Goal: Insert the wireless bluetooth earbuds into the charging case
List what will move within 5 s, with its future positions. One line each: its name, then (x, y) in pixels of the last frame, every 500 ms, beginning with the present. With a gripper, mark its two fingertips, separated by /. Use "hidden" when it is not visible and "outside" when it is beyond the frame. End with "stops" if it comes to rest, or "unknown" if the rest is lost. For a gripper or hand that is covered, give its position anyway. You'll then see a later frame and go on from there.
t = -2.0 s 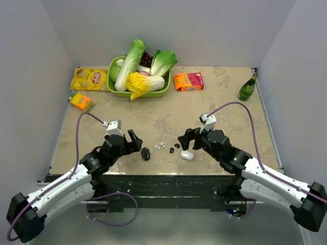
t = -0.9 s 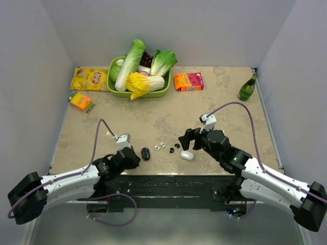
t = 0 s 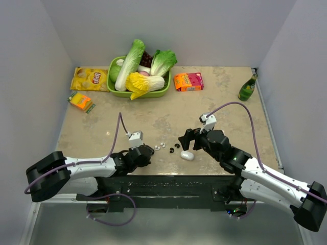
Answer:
black charging case: (149, 150) (149, 150) (149, 150) hidden hidden hidden hidden hidden hidden hidden (156, 140)
robot's left gripper: (149, 157)/(149, 157) (138, 150)/(153, 149) (135, 150)/(151, 155) (137, 153)/(153, 159) (137, 150)/(153, 157) (140, 148)/(155, 155) (142, 148)/(155, 154) (142, 148)/(154, 154) (143, 148)/(155, 153) (146, 132)/(157, 140) (154, 134)/(163, 146)
robot's right gripper: (179, 138)/(195, 133) (178, 136)/(194, 131) (175, 140)/(190, 133) (175, 140)/(190, 133) (175, 140)/(190, 133) (175, 140)/(190, 133) (176, 141)/(190, 133) (176, 141)/(190, 133) (176, 140)/(191, 133) (174, 128)/(189, 123) (167, 134)/(181, 127)

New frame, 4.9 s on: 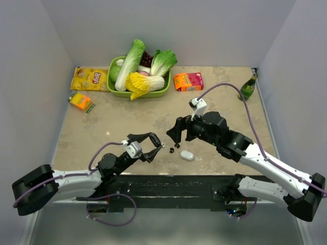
black charging case: (155, 140) (158, 142) (160, 143) (159, 143) (159, 142) (159, 142) (159, 142) (161, 142) (166, 137) hidden hidden
robot's left gripper: (152, 133)/(162, 145) (155, 136)/(164, 149) (158, 136)/(166, 150) (157, 136)/(165, 149) (155, 136)/(164, 149) (155, 136)/(164, 149) (155, 136)/(164, 149) (156, 136)/(165, 149) (156, 135)/(167, 151) (160, 137)/(169, 154) (170, 143)/(174, 159)
robot's right gripper: (167, 132)/(182, 125) (162, 138)/(175, 130) (158, 145)/(170, 136) (159, 143)/(171, 135) (163, 140)/(176, 133) (161, 140)/(170, 134) (161, 139)/(166, 135) (164, 138)/(164, 138) (169, 131)/(169, 131) (174, 132)/(175, 131) (178, 137)/(178, 136)

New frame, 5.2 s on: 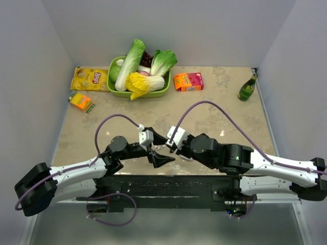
black charging case: hidden hidden hidden hidden (163, 150) (162, 148) (161, 148) (153, 144) (150, 144) stops
robot's left gripper: (172, 142)/(175, 158) (172, 143)/(175, 157) (173, 145)/(174, 157) (172, 143)/(175, 157) (174, 150)/(174, 155) (174, 149)/(174, 154) (163, 149)/(164, 154) (155, 144)/(157, 148) stops
robot's right gripper: (176, 139)/(176, 139) (173, 143)/(173, 143) (171, 145)/(171, 145) (171, 145)/(171, 144) (172, 144)/(172, 144) (168, 149)/(175, 137) (175, 127)/(187, 118) (170, 148)/(179, 142) (171, 146)/(175, 144) (172, 149)/(176, 147) (173, 150)/(177, 148)

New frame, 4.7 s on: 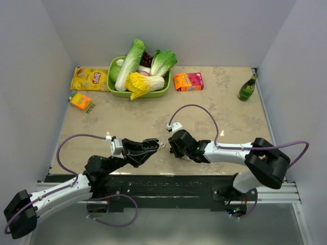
robot's right gripper: (173, 150)/(176, 148) (172, 150)/(176, 147) (170, 149)/(174, 147) (167, 150)/(177, 144) (170, 144)/(178, 140) (179, 141)/(187, 139) (179, 143)/(185, 141) (177, 140)/(185, 138) (179, 138)/(187, 136) (180, 141)/(186, 139) (179, 142)/(185, 140)

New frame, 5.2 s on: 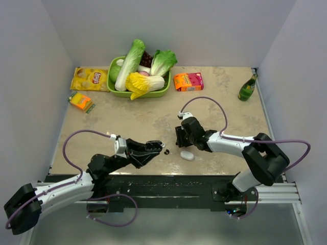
black charging case: (154, 146) (154, 146) (155, 146) (159, 146) (163, 146) (166, 145) (167, 145) (167, 145) stops
robot's left gripper: (157, 147)/(159, 152) (157, 147)/(159, 152) (157, 147)/(159, 152) (159, 147)/(160, 152) (166, 147)/(167, 152) (171, 146)/(172, 151) stops
robot's right gripper: (177, 142)/(183, 140) (176, 144)/(180, 142) (178, 141)/(180, 140) (176, 131)/(178, 129) (174, 140)/(175, 137) (167, 151)/(167, 148) (165, 145)/(166, 142) (164, 145)/(165, 142) (163, 144)/(164, 142) (163, 144)/(164, 141) (163, 145)/(166, 139)

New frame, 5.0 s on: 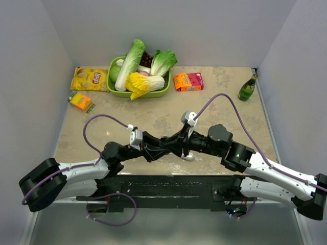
black charging case: (167, 142) (167, 142) (161, 148) (162, 149) (163, 149) (163, 150) (164, 152) (167, 155) (168, 156) (167, 157) (165, 157)
robot's left gripper: (172, 144)/(172, 150) (171, 143)/(172, 148) (165, 145)/(165, 151) (166, 147)/(167, 153) (167, 149)/(167, 154) (167, 150)/(168, 155) (168, 154)/(168, 160) (171, 155)/(172, 160) (172, 157)/(172, 162) (171, 158)/(171, 163) (170, 158)/(170, 163)
robot's right gripper: (163, 145)/(165, 140) (166, 145)/(171, 136) (178, 142)/(186, 134) (170, 150)/(180, 137) (167, 151)/(177, 138) (166, 151)/(176, 139) (167, 143)/(179, 133) (165, 150)/(174, 135) (166, 156)/(175, 141) stops

